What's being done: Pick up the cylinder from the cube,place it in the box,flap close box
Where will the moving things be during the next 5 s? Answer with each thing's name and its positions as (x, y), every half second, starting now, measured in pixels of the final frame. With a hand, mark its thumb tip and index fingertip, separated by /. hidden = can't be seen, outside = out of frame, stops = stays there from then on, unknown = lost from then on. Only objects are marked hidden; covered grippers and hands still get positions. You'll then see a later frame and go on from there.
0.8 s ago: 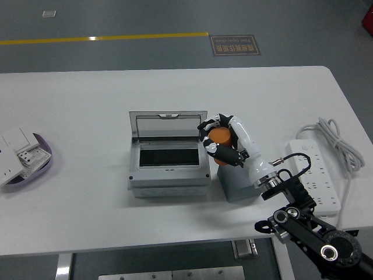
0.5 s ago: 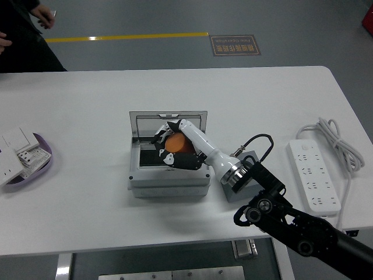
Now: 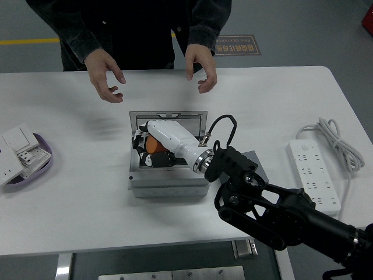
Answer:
orange cylinder: (157, 147) (162, 151) (164, 156) (165, 160) hidden hidden hidden hidden hidden hidden hidden
grey box with transparent flap: (169, 155) (169, 155) (170, 155) (170, 155) (171, 156) (171, 157) (171, 159) (171, 163) stops
white and black robot hand: (139, 149)/(133, 146) (149, 156)/(143, 149) (148, 162)/(141, 148) (148, 166)/(139, 145) (145, 147)/(136, 122) (148, 124)/(145, 100) (163, 129)/(160, 108) (170, 149)/(164, 129) (185, 139)/(182, 118) (224, 110)/(225, 90) (250, 108)/(251, 87)
human hand on the left: (125, 82)/(122, 100) (150, 111)/(129, 141) (149, 111)/(130, 143) (149, 112)/(130, 145) (150, 112)/(130, 145) (149, 113)/(130, 145) (149, 113)/(130, 145) (147, 113)/(129, 143) (104, 84)/(88, 109) (45, 41)/(27, 64) outside
human hand on the right: (189, 79)/(200, 92) (188, 111)/(209, 143) (183, 110)/(207, 140) (180, 110)/(207, 138) (182, 109)/(208, 140) (183, 108)/(208, 140) (183, 109)/(208, 138) (185, 111)/(211, 134) (163, 94)/(183, 107) (126, 65)/(136, 73) outside

